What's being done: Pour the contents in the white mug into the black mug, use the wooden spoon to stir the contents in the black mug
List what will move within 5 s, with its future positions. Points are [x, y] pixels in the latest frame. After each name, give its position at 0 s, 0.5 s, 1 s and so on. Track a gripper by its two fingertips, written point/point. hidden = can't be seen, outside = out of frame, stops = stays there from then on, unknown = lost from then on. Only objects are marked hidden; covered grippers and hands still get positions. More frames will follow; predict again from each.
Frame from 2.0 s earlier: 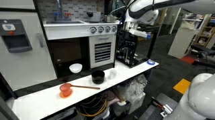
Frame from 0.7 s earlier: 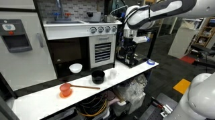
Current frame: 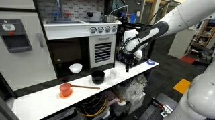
gripper: [128, 66]/[127, 72] [129, 67]/[128, 72] [128, 70]/[127, 75] [126, 73]/[125, 78] [123, 73]/[122, 78] [121, 72]/[121, 78] [119, 72]/[119, 77] [118, 72]/[118, 77] [118, 74]/[118, 77] stops

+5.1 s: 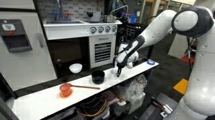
white mug: [114, 74] [114, 71] [115, 69] [114, 67] [110, 66] [107, 65] hidden hidden hidden hidden hidden
gripper: [118, 76]/[118, 76] [120, 74]/[120, 74] [122, 69]/[122, 69] [119, 68]/[119, 69] [116, 68]/[115, 69] [111, 69]/[111, 70] [109, 69]/[108, 70] [111, 66]/[110, 67] [110, 65]/[110, 66] [109, 67]/[109, 68] [109, 68]/[109, 69]

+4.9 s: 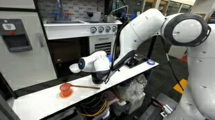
gripper: [109, 68]/[109, 69] [109, 68]/[109, 69] [109, 68]/[109, 69] [109, 65]/[109, 66] [108, 64]/[108, 65] [107, 64]/[107, 65] [105, 64]/[105, 65] [105, 64]/[105, 64] [104, 64]/[105, 65] [103, 62]/[104, 63] [102, 62]/[103, 62]

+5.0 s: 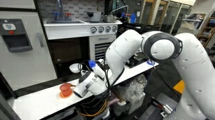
gripper: [102, 62]/[103, 62] [103, 62]/[104, 63] [103, 62]/[104, 63] [102, 62]/[103, 62] [102, 62]/[103, 62] [102, 62]/[103, 62] [101, 62]/[102, 62] [101, 61]/[102, 62] [104, 60]/[104, 60] [107, 58]/[108, 58] [111, 57]/[112, 57]

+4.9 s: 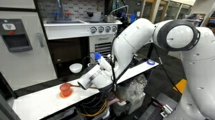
white mug: hidden hidden hidden hidden hidden [113, 59] [117, 61] [118, 61] [117, 62] [119, 61] [122, 59]
gripper: [111, 57]/[111, 57] [111, 57]/[112, 58] [110, 58]/[110, 59] [110, 58]/[110, 59] [114, 59]/[113, 60] [119, 61]/[118, 62] [124, 63]/[123, 64] [124, 63]/[123, 64] [122, 65]/[121, 65] [123, 64]/[122, 64] [125, 62]/[124, 62]

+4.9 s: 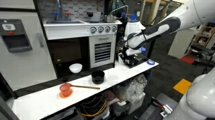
white mug: [122, 59] [123, 58] [125, 59] [124, 60] [122, 65] [123, 67] stops
gripper: [125, 62]/[124, 62] [126, 61]/[125, 61] [127, 61]/[126, 61] [125, 62]/[124, 62] [125, 67]/[124, 67] [126, 69]/[125, 69] [124, 70]/[123, 70] [123, 70]/[122, 70] [123, 71]/[122, 71] [123, 71]/[121, 71] [125, 70]/[119, 70]

